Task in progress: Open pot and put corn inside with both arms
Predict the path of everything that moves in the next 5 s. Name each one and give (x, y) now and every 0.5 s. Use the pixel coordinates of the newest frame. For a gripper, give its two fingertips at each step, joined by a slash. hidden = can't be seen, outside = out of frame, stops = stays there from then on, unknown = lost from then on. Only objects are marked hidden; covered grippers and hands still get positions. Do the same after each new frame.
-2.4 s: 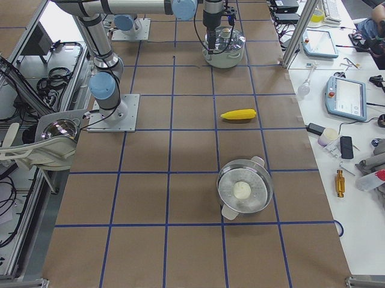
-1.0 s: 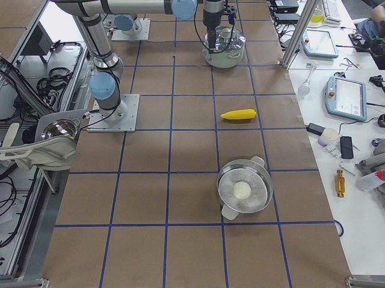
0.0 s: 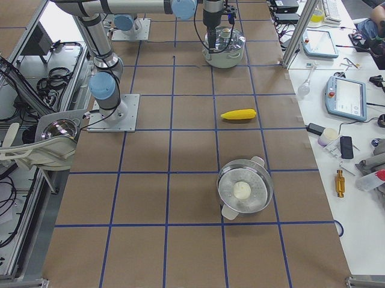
glass pot lid: (225, 38) (225, 38) (225, 38) (225, 38) (225, 38) (225, 38) (225, 38) (225, 38) (225, 38) (225, 34) (225, 28)
robot's left gripper: outside outside outside outside outside/(229, 1) (231, 18)/(232, 25) (230, 27)/(232, 34) (228, 26)/(229, 34) (227, 28)/(228, 36) (227, 31)/(228, 36) (229, 21)/(230, 25)
robot's right gripper: (210, 41)/(211, 53) (210, 41)/(211, 53) (210, 41)/(211, 53) (210, 41)/(211, 53) (210, 41)/(211, 53) (210, 41)/(211, 53) (210, 41)/(211, 53) (211, 44)/(212, 55) (222, 60)/(221, 73) (230, 77)/(229, 90) (236, 89)/(237, 101)

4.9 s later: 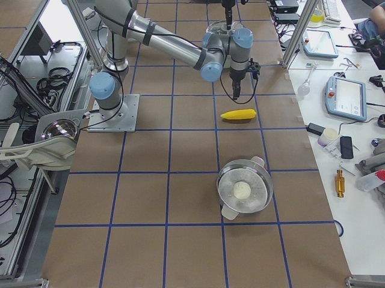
yellow corn cob: (239, 115) (239, 115) (239, 115) (239, 114) (240, 110) (241, 93) (236, 54) (232, 37) (229, 36) (227, 36) (225, 44)
glass pot lid: (226, 31) (224, 21) (222, 11) (219, 10) (216, 16) (215, 18) stops
robot's left gripper: (229, 24)/(229, 29) (227, 4)/(228, 8) outside (221, 4)/(222, 8) (218, 11)/(219, 14) (217, 11)/(218, 15) (221, 3)/(222, 9) outside outside outside outside
robot's right gripper: (234, 86)/(235, 99) (241, 99)/(242, 111) (241, 106)/(242, 118) (239, 108)/(240, 120) (241, 113)/(242, 118) (243, 91)/(243, 96) (238, 48)/(237, 52) (232, 34)/(232, 38) (230, 35)/(229, 38) (227, 36)/(226, 40) (228, 30)/(226, 40)

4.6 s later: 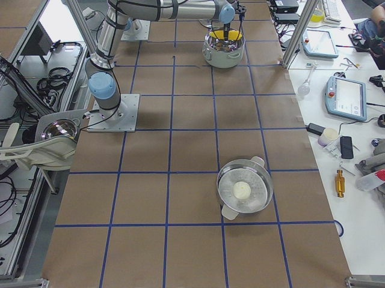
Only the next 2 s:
yellow corn cob: (226, 35) (224, 47) stops
robot's right gripper: (227, 35)/(226, 40) (229, 29)/(227, 40) (237, 33)/(235, 44) (228, 40)/(227, 52) (213, 43)/(213, 55)

